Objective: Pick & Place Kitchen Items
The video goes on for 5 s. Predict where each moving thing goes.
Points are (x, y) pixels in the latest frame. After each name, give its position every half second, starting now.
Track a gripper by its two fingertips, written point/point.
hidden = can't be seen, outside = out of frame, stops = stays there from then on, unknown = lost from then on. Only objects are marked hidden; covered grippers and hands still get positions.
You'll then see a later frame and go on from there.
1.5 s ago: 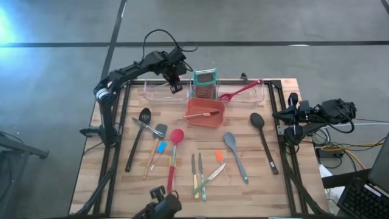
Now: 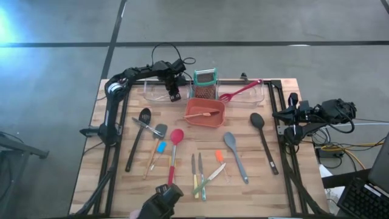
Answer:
metal tongs: (148, 127) (148, 127) (148, 127) (148, 127) (148, 127) (148, 127) (148, 127) (148, 127) (148, 127) (151, 125) (161, 117)
robot's left gripper: (175, 93)/(175, 94) (173, 86)/(174, 90) (169, 77)/(171, 82) (156, 77)/(158, 83) (148, 103)/(147, 109) (145, 123)/(143, 128) (149, 128)/(147, 132) (151, 127)/(149, 131) (151, 126)/(150, 130) (152, 127)/(151, 128) (150, 121)/(150, 122)

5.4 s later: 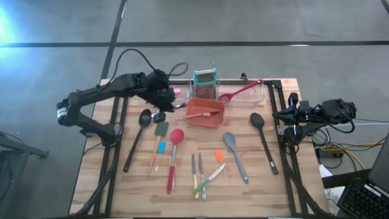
metal tongs: (168, 110) (195, 103) (201, 102) (201, 101) (201, 102) (201, 102) (201, 103) (205, 101) (205, 109) (202, 109) (201, 112)
robot's left gripper: (175, 109)/(175, 110) (200, 106)/(200, 107) (205, 104)/(204, 106) (205, 103)/(204, 105) (205, 104)/(204, 106) (205, 105)/(204, 107) (205, 105)/(205, 107) (201, 100)/(200, 108) (175, 79)/(177, 88) (170, 76)/(171, 86) (170, 76)/(172, 86)
robot's right gripper: (271, 116)/(271, 116) (272, 114)/(272, 114) (259, 108)/(259, 108) (225, 107)/(225, 107) (208, 103)/(212, 97) (198, 104)/(201, 97) (195, 101)/(196, 99) (203, 97)/(203, 96) (204, 112)/(204, 110) (202, 109)/(202, 108) (201, 113)/(201, 112)

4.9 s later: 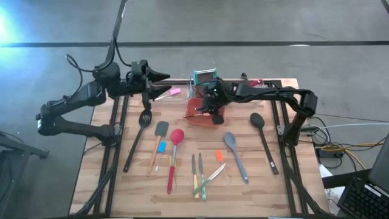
robot's right gripper: (200, 113)/(200, 112) (200, 114)/(200, 113) (200, 114)/(200, 113) (201, 114)/(200, 108) (198, 111)/(198, 105) (222, 108)/(224, 104) (234, 109)/(234, 109) (228, 107)/(228, 107) (223, 104)/(223, 104) (241, 104)/(241, 104) (266, 132)/(266, 132)

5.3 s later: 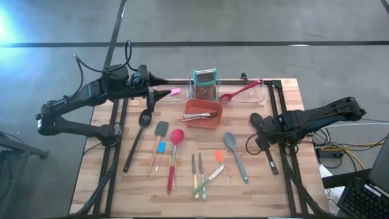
black solid spoon: (263, 138) (263, 138) (263, 138) (263, 138) (261, 136) (254, 113) (264, 73) (260, 57) (248, 65) (246, 76) (245, 82)
robot's right gripper: (270, 140)/(270, 140) (262, 136)/(267, 134) (257, 135)/(263, 131) (257, 135)/(262, 133) (258, 134)/(259, 133) (251, 108)/(252, 107) (266, 61)/(267, 59) (258, 56)/(259, 54) (252, 63)/(252, 61) (253, 75)/(252, 73) (250, 82)/(250, 80)

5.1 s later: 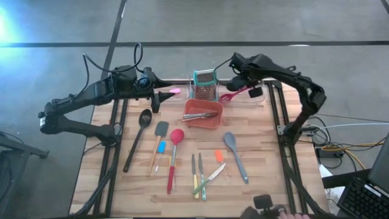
black solid spoon: (245, 83) (242, 86) (240, 89) stops
robot's left gripper: (172, 84)/(175, 93) (172, 84)/(175, 93) (171, 85)/(174, 94) (171, 85)/(174, 93) (171, 85)/(174, 93) (171, 85)/(174, 93) (166, 93)/(169, 101) (157, 113)/(162, 118) (160, 138)/(165, 142) (161, 150)/(166, 154) (161, 143)/(164, 149)
robot's right gripper: (249, 83)/(249, 81) (244, 87)/(244, 86) (243, 90)/(242, 88) (242, 92)/(241, 90) (245, 93)/(244, 87) (249, 93)/(250, 88) (253, 98)/(255, 95) (257, 100)/(258, 98) (256, 97)/(257, 95) (258, 92)/(259, 90) (258, 93)/(259, 91)

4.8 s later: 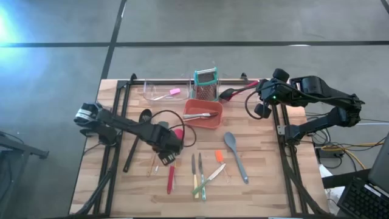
blue silicone brush: (160, 153) (160, 153) (160, 154) (159, 155) (159, 154) (154, 149) (159, 148) (161, 147) (162, 121) (161, 90) (164, 82)
robot's left gripper: (160, 146)/(164, 152) (157, 146)/(160, 153) (162, 144)/(164, 155) (163, 143)/(164, 154) (161, 142)/(164, 152) (159, 143)/(161, 147) (162, 145)/(162, 145) (166, 147)/(166, 147) (161, 119)/(161, 120) (168, 68)/(168, 68) (175, 75)/(175, 76)

